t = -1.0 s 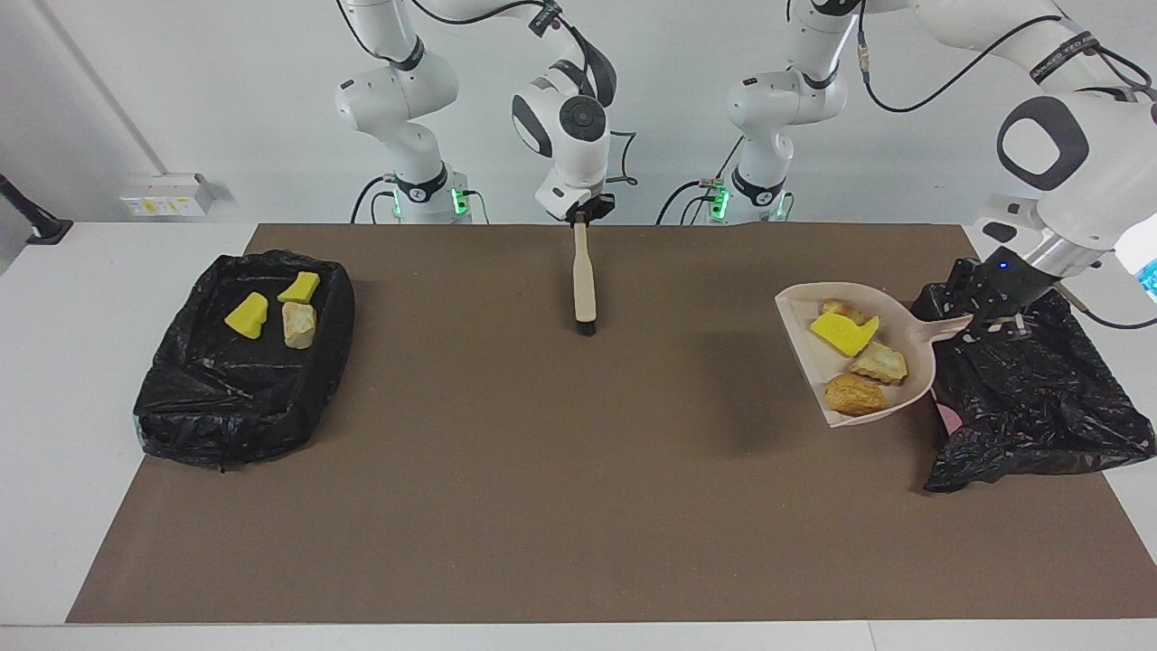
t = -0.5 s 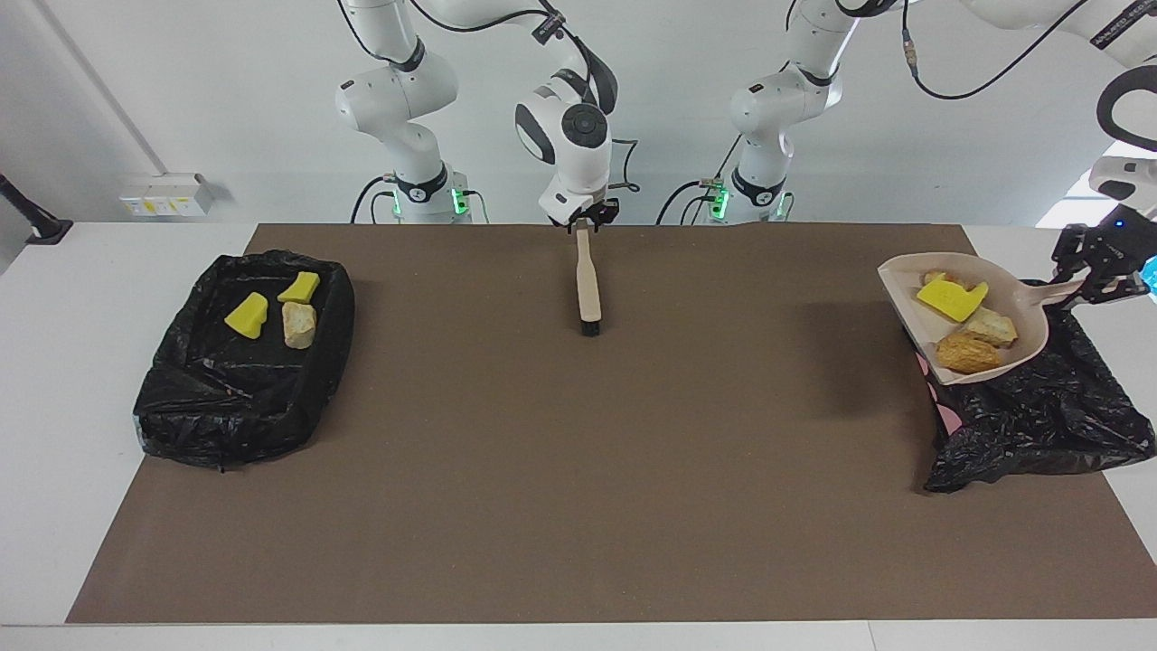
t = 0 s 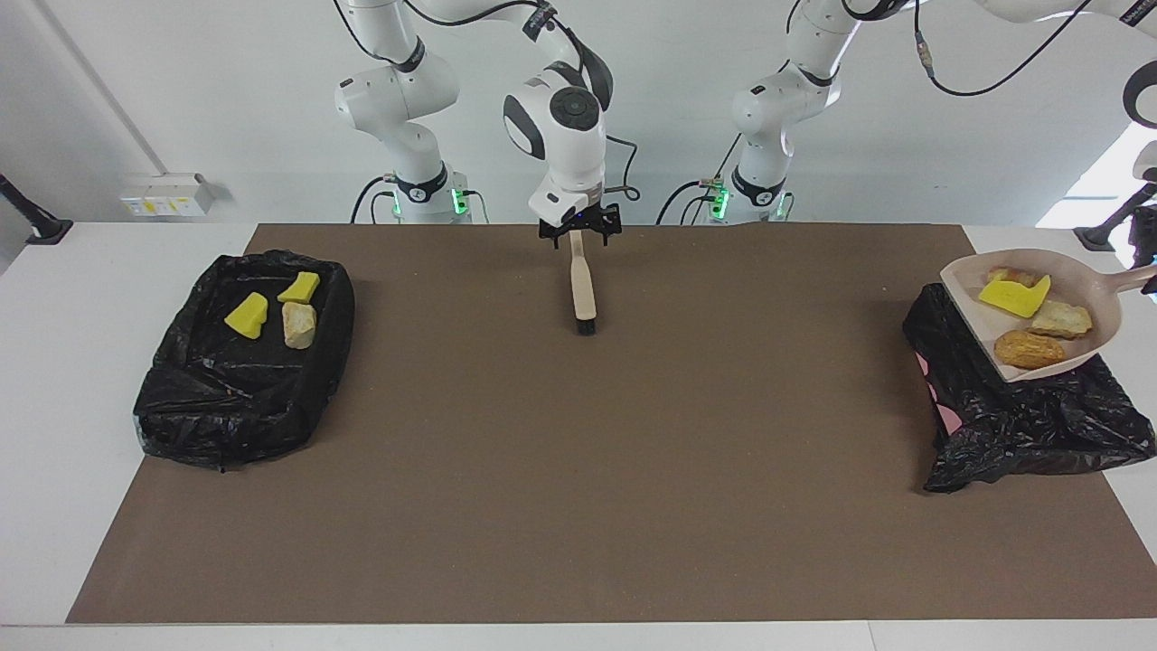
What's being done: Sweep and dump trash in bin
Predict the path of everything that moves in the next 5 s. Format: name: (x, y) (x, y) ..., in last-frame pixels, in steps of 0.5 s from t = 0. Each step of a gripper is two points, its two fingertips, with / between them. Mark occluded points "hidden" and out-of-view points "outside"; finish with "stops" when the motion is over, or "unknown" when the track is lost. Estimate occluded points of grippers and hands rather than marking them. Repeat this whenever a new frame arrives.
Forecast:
beige dustpan: (1036, 311) (1081, 320) (1102, 327) (1092, 326) (1032, 332) (944, 362) (856, 367) (747, 367) (667, 399) (622, 429) (618, 443)
yellow and green sponge piece: (1014, 295) (1052, 307) (989, 353) (985, 354) (985, 354) hidden (985, 354) stops
pale yellow bread chunk: (1061, 318) (1102, 325) (1029, 375) (1030, 381) hidden (1030, 382) stops
golden brown nugget: (1030, 349) (1068, 363) (1005, 413) (1022, 428) stops
small tan bread piece: (1011, 282) (1050, 289) (1005, 321) (1002, 336) hidden hidden (967, 349) stops
robot's left gripper: (1137, 275)/(1151, 290) outside outside outside (1096, 239)/(1120, 248) (966, 267)/(989, 271) (850, 278)/(872, 280) (736, 280)/(756, 281) (643, 321)/(661, 322) (612, 357)/(629, 357) (607, 375)/(643, 373)
robot's right gripper: (559, 246)/(603, 243) (510, 281)/(561, 280) (397, 304)/(454, 304) (281, 276)/(342, 281) (237, 176)/(304, 182) (240, 155)/(306, 161) stops

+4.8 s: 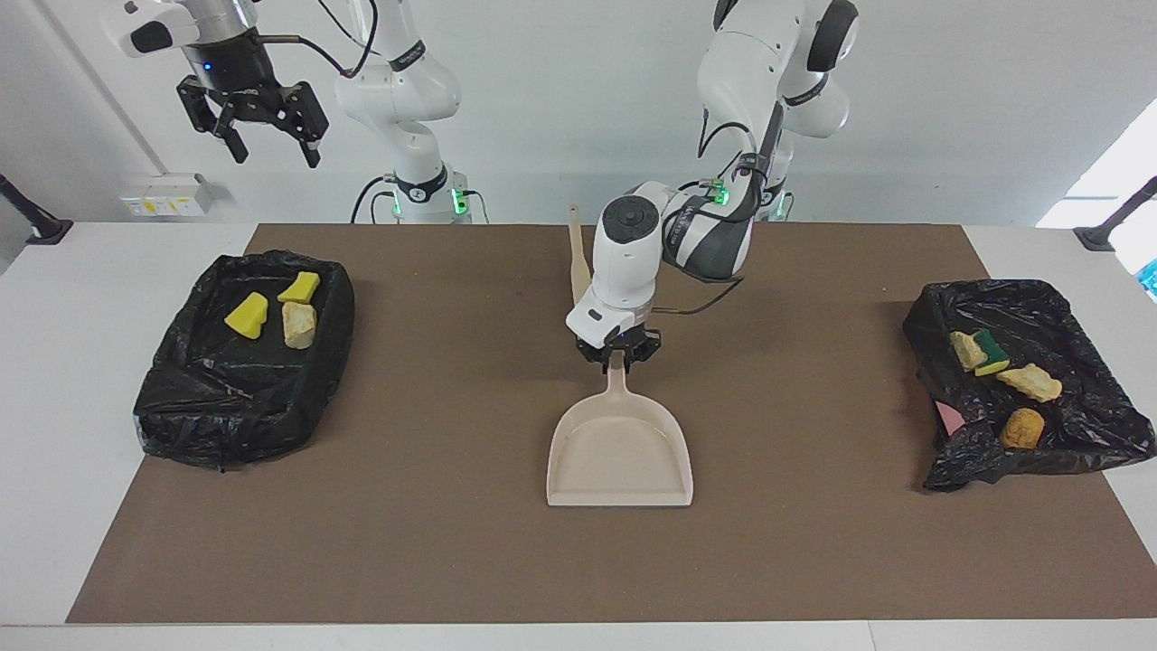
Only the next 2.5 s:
robot's left gripper: (605, 370)/(624, 370) (634, 374)/(687, 369) (706, 391)/(759, 382) (806, 376)/(864, 375) (869, 331)/(930, 337) (881, 273)/(945, 280)

